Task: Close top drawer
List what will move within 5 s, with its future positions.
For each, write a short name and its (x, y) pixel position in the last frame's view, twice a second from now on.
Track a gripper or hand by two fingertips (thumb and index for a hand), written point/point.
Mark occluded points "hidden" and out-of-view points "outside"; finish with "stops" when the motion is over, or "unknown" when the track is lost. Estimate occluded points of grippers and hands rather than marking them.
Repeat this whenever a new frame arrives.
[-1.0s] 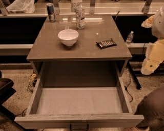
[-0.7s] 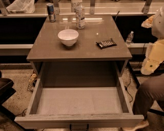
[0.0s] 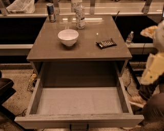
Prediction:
gray top drawer with black handle: (79, 95) (79, 95) (79, 95) (79, 95) (79, 95) (79, 94) (79, 91) (79, 88) (79, 84) (79, 79) (79, 77)
white robot gripper with yellow fingers: (141, 33)/(141, 82) (142, 65)/(141, 107) (139, 105)/(139, 118) (135, 117)/(136, 124) (132, 129)/(132, 130) (124, 125)/(124, 128) (112, 118)/(112, 121) (105, 110)/(106, 112) (99, 102)/(100, 104) (95, 93)/(96, 95) (94, 87)/(94, 89)
human hand: outside outside outside outside outside (154, 66)/(150, 69) (151, 67)/(145, 73) (153, 62)/(147, 70) (152, 59)/(153, 66) (161, 54)/(157, 59) outside

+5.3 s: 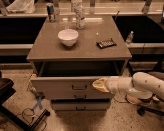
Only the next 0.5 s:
white robot gripper with yellow fingers: (93, 83)/(93, 85) (89, 78)/(89, 80)

